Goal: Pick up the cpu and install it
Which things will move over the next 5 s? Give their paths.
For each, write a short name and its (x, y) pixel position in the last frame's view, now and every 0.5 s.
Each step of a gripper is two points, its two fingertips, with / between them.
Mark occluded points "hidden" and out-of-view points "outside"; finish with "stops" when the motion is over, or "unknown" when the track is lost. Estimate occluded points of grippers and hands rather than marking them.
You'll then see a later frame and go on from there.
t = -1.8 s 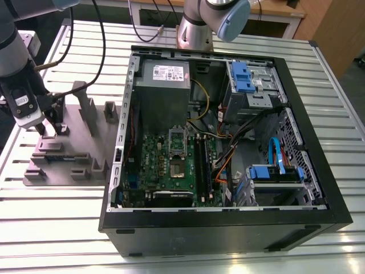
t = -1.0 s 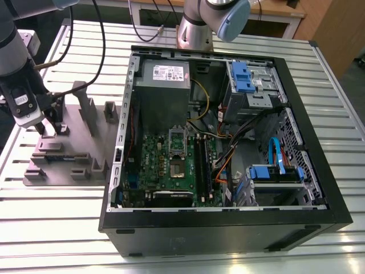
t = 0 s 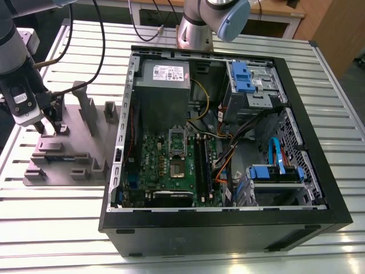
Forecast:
silver square CPU: (48, 130) (48, 129) (48, 129) (47, 128) (47, 127) (46, 126) (46, 125) (45, 124) stops
black two-finger gripper: (41, 132)/(58, 132) (41, 131)/(58, 131) (40, 131)/(58, 131) (40, 130)/(57, 130) (39, 129)/(56, 129) (39, 128)/(56, 128) (38, 127)/(55, 127) (38, 127)/(55, 127) stops

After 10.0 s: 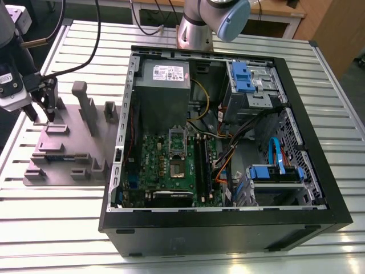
black two-finger gripper: (33, 119)/(51, 120) (33, 119)/(51, 120) (33, 119)/(51, 120) (32, 118)/(50, 119) (32, 117)/(50, 118) (31, 116)/(50, 118) (31, 116)/(49, 117) (31, 116)/(49, 117) (30, 115)/(49, 116) stops

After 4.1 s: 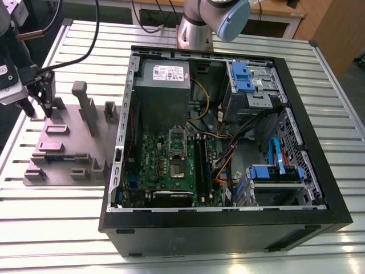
silver square CPU: (38, 113) (38, 112) (37, 111) (36, 110) (36, 109) (35, 108) (34, 107) (33, 105) stops
black two-finger gripper: (30, 115)/(48, 116) (30, 114)/(48, 115) (29, 113)/(47, 114) (28, 112)/(47, 113) (28, 111)/(46, 112) (27, 110)/(45, 110) (26, 109)/(45, 109) (25, 107)/(44, 108) stops

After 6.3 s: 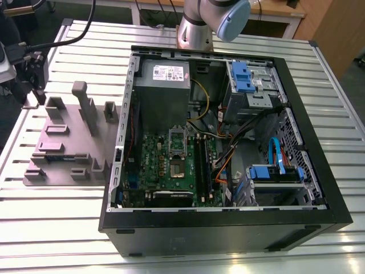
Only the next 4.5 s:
black two-finger gripper: (22, 103)/(42, 103) (22, 102)/(41, 103) (21, 101)/(41, 102) (21, 100)/(40, 101) (20, 100)/(40, 100) (20, 99)/(40, 100) (19, 98)/(39, 99) stops

